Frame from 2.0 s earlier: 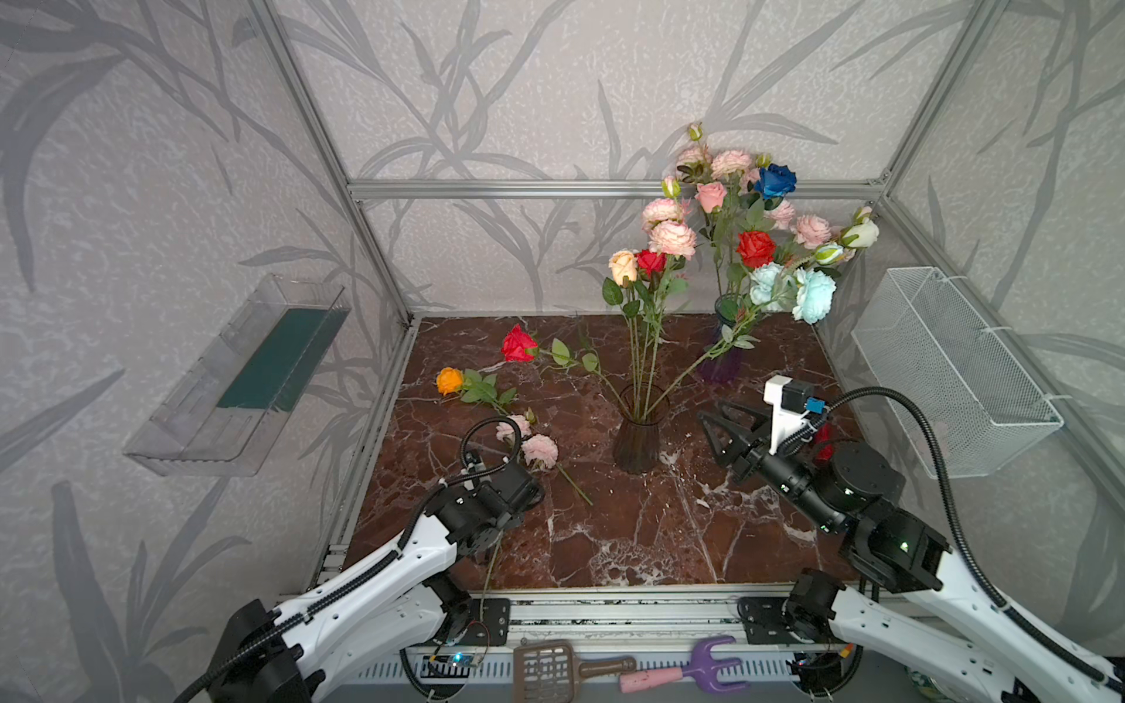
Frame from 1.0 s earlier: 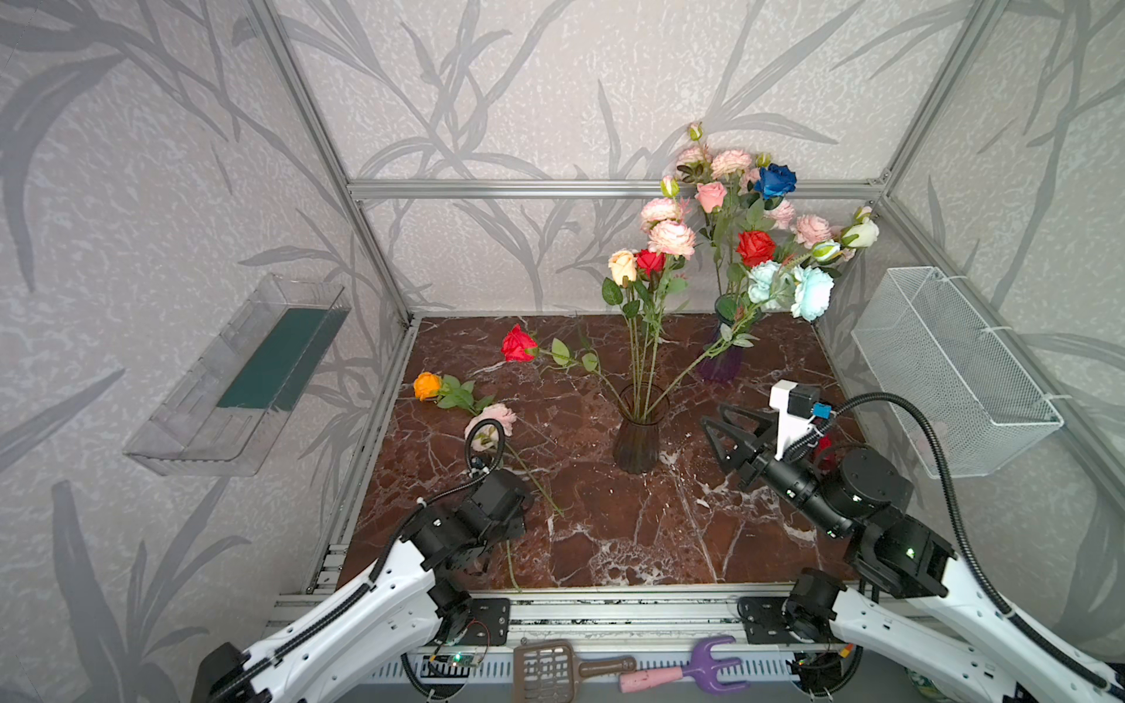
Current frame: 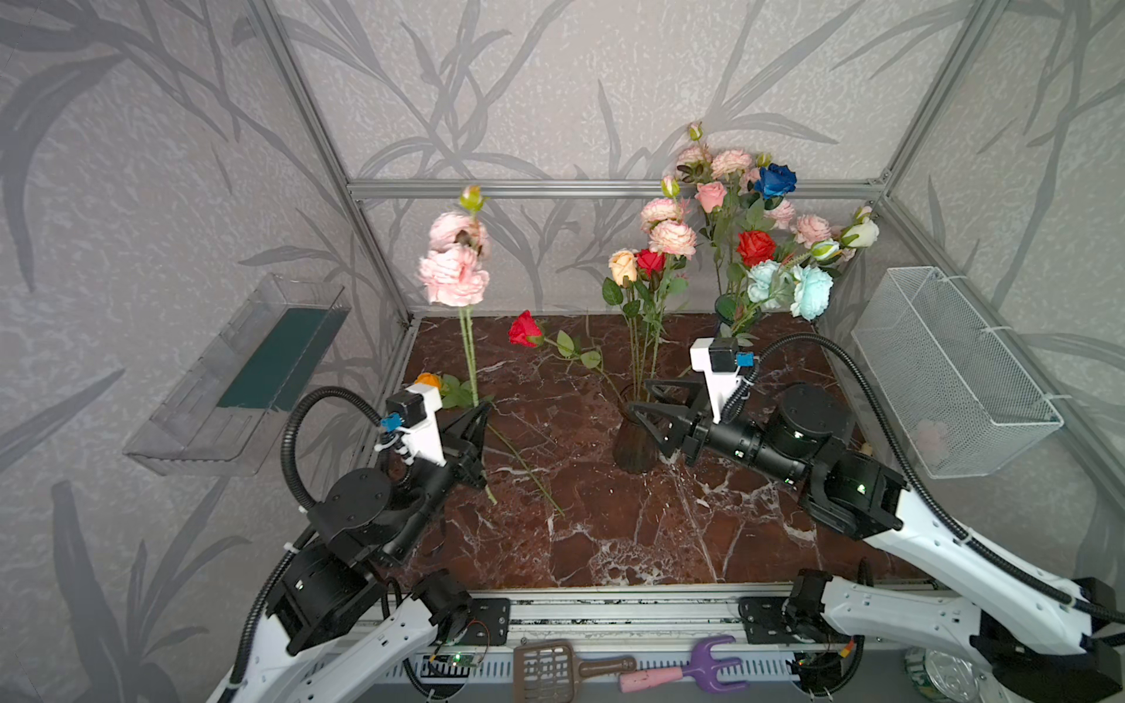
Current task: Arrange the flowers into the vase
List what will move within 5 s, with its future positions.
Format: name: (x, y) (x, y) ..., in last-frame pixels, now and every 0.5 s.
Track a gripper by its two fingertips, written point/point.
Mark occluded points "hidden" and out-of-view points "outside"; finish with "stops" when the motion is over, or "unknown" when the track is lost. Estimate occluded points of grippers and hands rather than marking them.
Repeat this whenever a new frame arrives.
pink peony stem: (461, 316) (612, 311) (622, 304) (624, 300) (631, 304) (637, 318) (638, 373) stops
robot's left gripper: (494, 403)/(495, 403) (593, 395)/(594, 396) (600, 405)/(601, 406) (548, 396)/(575, 422) (457, 424)/(487, 429) (457, 430)/(488, 432) (464, 430)/(496, 431) (476, 443)/(512, 434) (468, 443)/(495, 424) (481, 425)/(494, 414) (490, 423)/(490, 423)
robot's right gripper: (627, 407)/(642, 386) (575, 412)/(590, 384) (570, 381)/(572, 378) (586, 369)/(587, 368) (633, 316)/(634, 315) (624, 347)/(627, 346) (626, 380)/(646, 370) (631, 420)/(657, 401) (681, 443)/(706, 425) (709, 458)/(727, 446) (715, 463)/(732, 452)

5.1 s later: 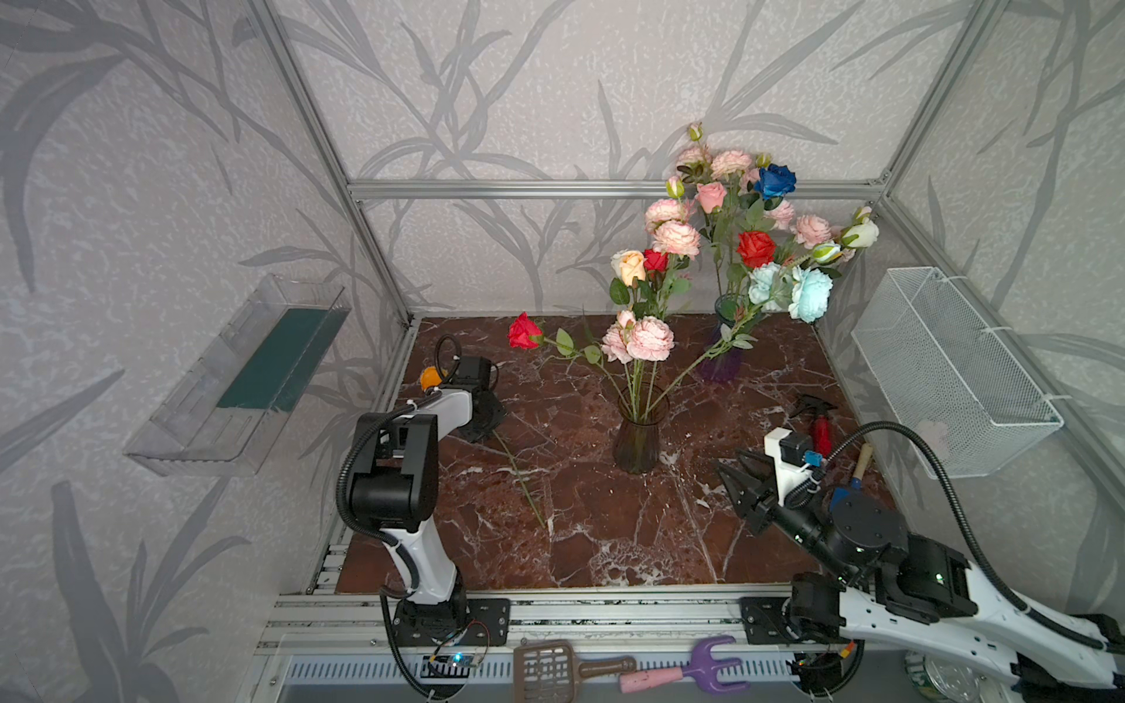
orange-yellow rose: (480, 427) (464, 376) (468, 341) (489, 327) (532, 334) (572, 328) (612, 317) (640, 300) (662, 278) (684, 259) (692, 256)
robot's left gripper: (490, 423)/(490, 423) (473, 376)/(473, 376) (483, 355)/(484, 355) (484, 367)/(484, 368) (568, 378)/(568, 379) (571, 384)/(571, 384) (532, 374)/(559, 396) (435, 392)/(474, 384) (443, 393)/(483, 384) (449, 391)/(490, 383) (454, 391)/(493, 384)
robot's right gripper: (714, 463)/(731, 452) (717, 465)/(734, 453) (716, 464)/(733, 452) (632, 468)/(652, 436) (561, 448)/(580, 413) (559, 412)/(566, 402) (577, 404)/(577, 403) (647, 372)/(647, 371) (652, 338)/(653, 337) (654, 325)/(655, 325) (665, 322)/(665, 322)

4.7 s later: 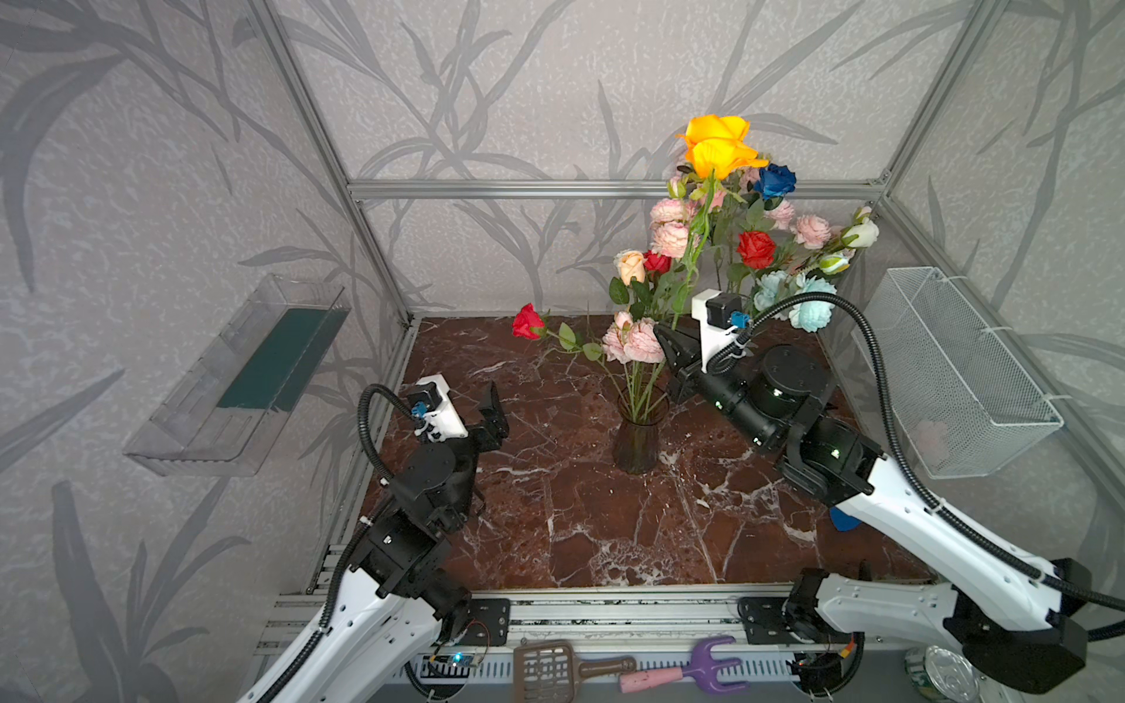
orange-yellow rose: (691, 251) (693, 260) (661, 344) stops
robot's left gripper: (453, 391)/(493, 383) (453, 391)/(493, 383) (457, 391)/(496, 383) (462, 390)/(502, 382) (458, 404)/(508, 394) (483, 429)/(528, 423) (476, 413)/(524, 415) (449, 421)/(493, 418) (433, 409)/(475, 399) (443, 413)/(484, 407) (447, 412)/(488, 407)
robot's right gripper: (658, 327)/(659, 326) (663, 324)/(664, 323) (640, 368)/(665, 358) (665, 393)/(696, 378) (731, 435)/(777, 421) (724, 460)/(773, 449) (723, 433)/(771, 424) (718, 434)/(760, 425) (730, 401)/(772, 399) stops

